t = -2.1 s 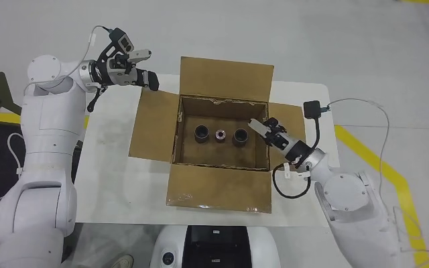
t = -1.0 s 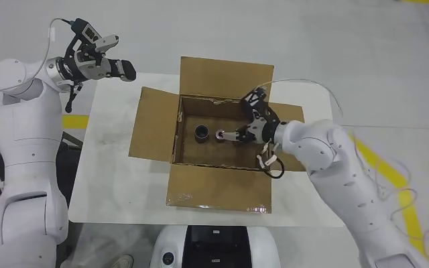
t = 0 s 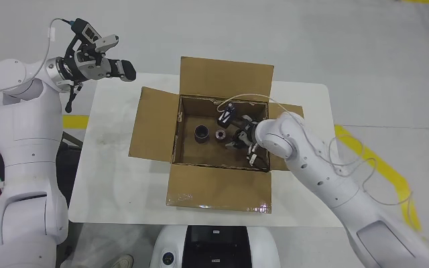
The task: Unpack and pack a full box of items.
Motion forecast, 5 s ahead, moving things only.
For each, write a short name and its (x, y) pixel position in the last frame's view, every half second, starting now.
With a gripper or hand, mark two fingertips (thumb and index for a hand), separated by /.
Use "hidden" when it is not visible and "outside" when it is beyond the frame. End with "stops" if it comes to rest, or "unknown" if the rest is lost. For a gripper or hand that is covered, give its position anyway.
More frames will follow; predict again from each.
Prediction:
dark hollow metal cylinder: (240, 137) (240, 137) (240, 137) (240, 134) (241, 131) (242, 127) (255, 123) (276, 119) (299, 116) (324, 119) (331, 126)
robot's right gripper: (225, 149)/(246, 119) (229, 151)/(248, 122) (233, 146)/(244, 129) (230, 140)/(239, 126) (226, 141)/(237, 125) (233, 134)/(246, 119) (233, 134)/(246, 119) (256, 122)/(271, 109) (289, 119)/(307, 111) (320, 115)/(339, 112) (322, 122)/(339, 122)

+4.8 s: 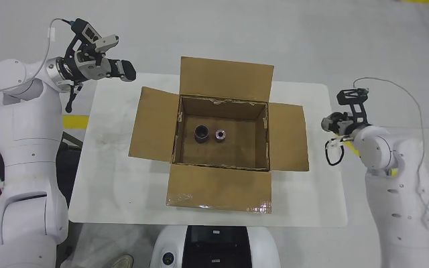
dark hollow metal cylinder: (332, 123) (329, 131) (325, 136) (323, 137) (323, 137) (323, 137) (323, 137) hidden hidden (323, 137) (323, 137)
robot's right gripper: (323, 119)/(342, 118) (321, 127)/(338, 128) (319, 132)/(335, 133) (311, 136)/(335, 139) (317, 117)/(356, 122) (311, 99)/(352, 102) (270, 112)/(309, 102) (228, 137)/(260, 112) (214, 147)/(241, 118) (209, 148)/(232, 118) (211, 149)/(232, 120)

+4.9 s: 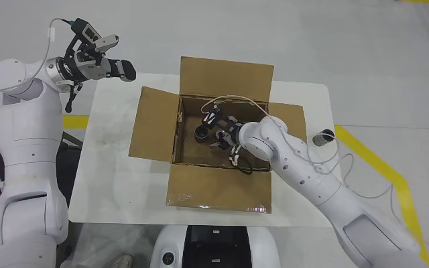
small silver metal cylinder: (221, 135) (220, 135) (219, 134) (219, 132) (224, 126) (247, 114) (284, 114) (318, 123) (329, 137) (325, 151) (322, 154)
robot's right gripper: (210, 149)/(232, 120) (212, 150)/(231, 124) (212, 143)/(222, 130) (217, 133)/(222, 125) (215, 137)/(222, 127) (238, 112)/(246, 104) (275, 117)/(284, 111) (320, 118)/(330, 115) (325, 133)/(336, 133) (322, 150)/(331, 150) (317, 151)/(326, 152)

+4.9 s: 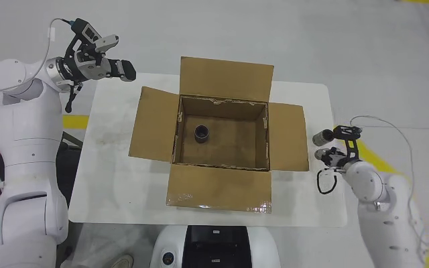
robot's right gripper: (318, 151)/(327, 152) (316, 151)/(325, 152) (306, 150)/(332, 153) (314, 135)/(346, 138) (311, 116)/(347, 117) (268, 115)/(304, 104) (220, 133)/(251, 109) (203, 143)/(230, 115) (195, 143)/(217, 114) (194, 143)/(213, 115) (192, 146)/(210, 120)

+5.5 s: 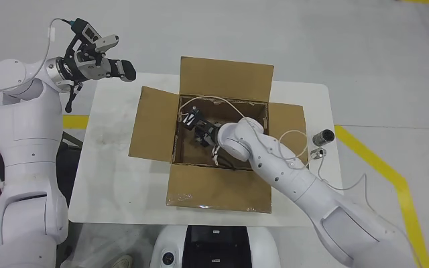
dark hollow metal cylinder: (201, 133) (204, 129) (213, 123) (255, 114) (297, 120) (323, 138) (335, 157) (331, 168) (324, 168) (321, 166) (320, 166)
robot's right gripper: (196, 139)/(205, 128) (200, 134)/(209, 123) (209, 129)/(220, 117) (246, 117)/(259, 106) (289, 124)/(305, 115) (326, 136)/(345, 132) (325, 157)/(342, 155) (322, 167)/(337, 166) (314, 168)/(328, 167) (312, 165)/(327, 164) (310, 166)/(326, 166)

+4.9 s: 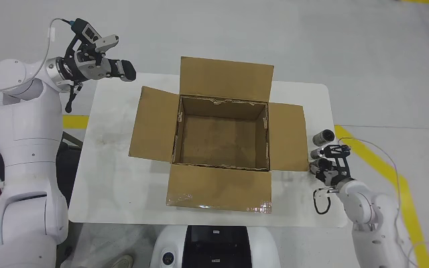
dark hollow metal cylinder: (320, 166) (319, 166) (319, 166) (319, 165) (320, 163) (330, 152) (324, 133) (310, 118) (294, 113) (293, 114) (290, 115)
robot's right gripper: (311, 166)/(326, 166) (303, 169)/(338, 169) (301, 174)/(337, 173) (300, 167)/(333, 165) (308, 162)/(324, 162) (320, 150)/(336, 150) (327, 127)/(346, 126) (296, 118)/(314, 114) (284, 114)/(301, 108) (284, 114)/(301, 108) (280, 115)/(297, 108)

